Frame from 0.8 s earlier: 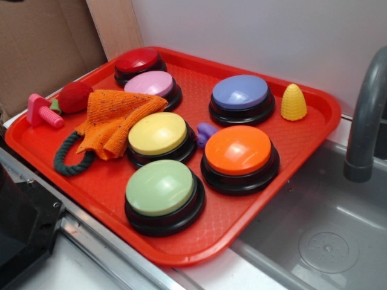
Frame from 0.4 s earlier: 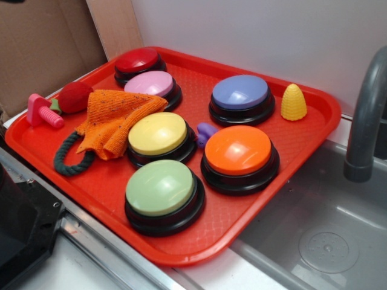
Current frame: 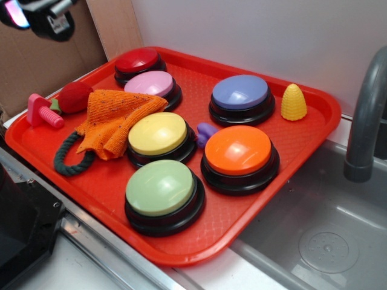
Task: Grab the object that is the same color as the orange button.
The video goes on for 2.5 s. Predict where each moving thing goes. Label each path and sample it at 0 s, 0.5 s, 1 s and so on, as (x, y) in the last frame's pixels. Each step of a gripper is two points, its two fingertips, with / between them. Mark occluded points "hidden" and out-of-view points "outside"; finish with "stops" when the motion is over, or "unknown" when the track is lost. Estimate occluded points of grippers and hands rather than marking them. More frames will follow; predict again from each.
robot's right gripper: (30, 27)/(63, 35) (54, 61)/(86, 70) (80, 89)/(110, 100) (99, 112)/(123, 120) (104, 118)/(121, 124) (108, 118)/(118, 121)

